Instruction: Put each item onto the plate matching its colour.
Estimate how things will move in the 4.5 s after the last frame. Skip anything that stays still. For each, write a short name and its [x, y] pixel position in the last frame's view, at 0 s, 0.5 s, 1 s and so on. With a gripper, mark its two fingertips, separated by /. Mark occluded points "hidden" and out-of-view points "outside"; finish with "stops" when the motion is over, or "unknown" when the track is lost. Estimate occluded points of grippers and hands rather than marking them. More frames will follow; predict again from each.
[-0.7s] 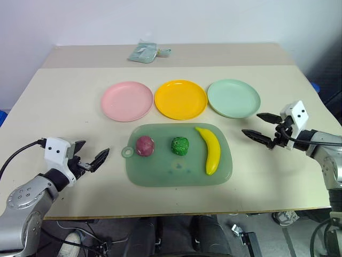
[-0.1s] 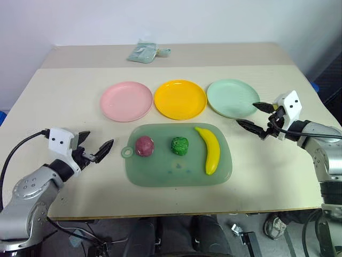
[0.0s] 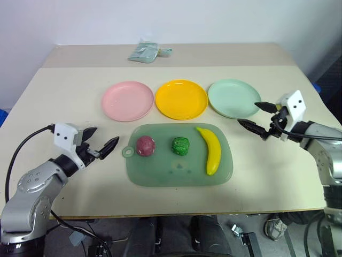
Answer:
purple round fruit: [145, 146] [137, 130] [130, 115] [125, 102] [122, 103] [119, 105] stops
green bumpy vegetable: [181, 146] [181, 146] [181, 146] [181, 146] [202, 130] [223, 114] [239, 101] stops
yellow banana: [212, 149] [212, 149] [212, 149] [212, 149] [212, 149] [212, 149] [212, 149] [202, 132] [192, 115] [184, 100]
left gripper: [97, 127]/[119, 137] [106, 116]/[125, 124] [114, 105]/[131, 111] [120, 95]/[138, 102] [133, 110]/[150, 122] [147, 124]/[161, 142] [158, 135]/[170, 157] [143, 133]/[157, 153] [127, 131]/[144, 149] [114, 131]/[134, 147]
right gripper: [237, 119]/[254, 103] [226, 129]/[241, 111] [214, 139]/[228, 119] [200, 145]/[214, 125] [211, 130]/[224, 113] [222, 114]/[235, 102] [229, 101]/[243, 92] [210, 100]/[223, 92] [191, 100]/[202, 92] [173, 97]/[185, 88]

